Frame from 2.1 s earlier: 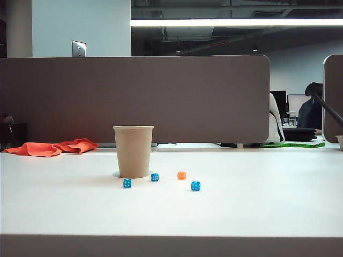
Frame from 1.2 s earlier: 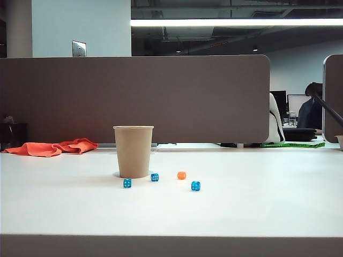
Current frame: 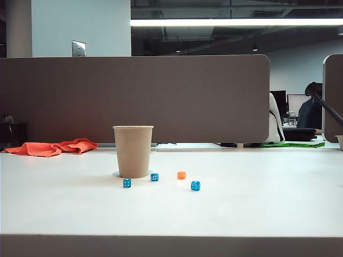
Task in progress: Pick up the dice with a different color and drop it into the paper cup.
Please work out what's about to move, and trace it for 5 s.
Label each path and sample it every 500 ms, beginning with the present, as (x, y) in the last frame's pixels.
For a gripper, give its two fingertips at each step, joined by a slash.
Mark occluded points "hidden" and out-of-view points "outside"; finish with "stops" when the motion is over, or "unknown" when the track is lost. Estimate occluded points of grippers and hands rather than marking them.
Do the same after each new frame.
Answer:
robot's left gripper: outside outside outside outside (1, 52)/(1, 52) (1, 52)/(1, 52) (2, 49)/(2, 49) (3, 45)/(3, 45) stops
robot's right gripper: (342, 28)/(342, 28) (260, 63)/(260, 63) (224, 98)/(225, 98) (215, 111)/(217, 111) (191, 117)/(200, 118) (182, 120)/(191, 120) (182, 131)/(194, 132) (184, 154)/(202, 155) (170, 153)/(192, 152) (170, 165)/(192, 163) (165, 157)/(186, 155)

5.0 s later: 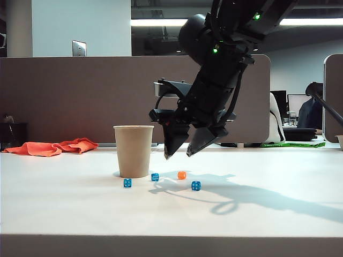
orange die: (182, 175) (182, 175) (182, 175) (182, 175) (182, 175) (181, 176) (181, 176) (181, 176) (179, 172) (171, 144) (163, 117)
robot's right gripper: (165, 157)/(186, 156) (167, 168)/(187, 166) (167, 172)/(187, 170) (165, 172)/(185, 171) (165, 178)/(184, 176) (174, 178)/(181, 177) (175, 178)/(181, 177) (175, 177)/(180, 177) (174, 174)/(179, 173) (166, 148)/(170, 148) (160, 113)/(164, 113)

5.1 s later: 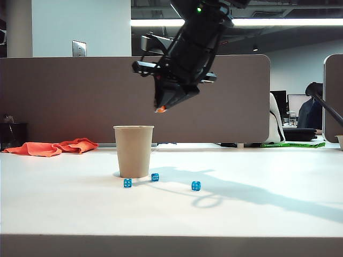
orange die: (161, 109) (142, 104) hidden hidden hidden hidden hidden hidden hidden hidden hidden
robot's left gripper: (3, 40)/(3, 40) (3, 40)/(3, 40) (3, 40)/(3, 40) (3, 40)/(3, 40) (1, 36)/(1, 36) outside outside outside stops
robot's right gripper: (154, 109)/(158, 109) (129, 102)/(134, 103) (126, 101)/(135, 102) (126, 99)/(133, 100) (160, 43)/(161, 43) (244, 49)/(244, 49) (329, 31)/(329, 31) outside outside outside outside

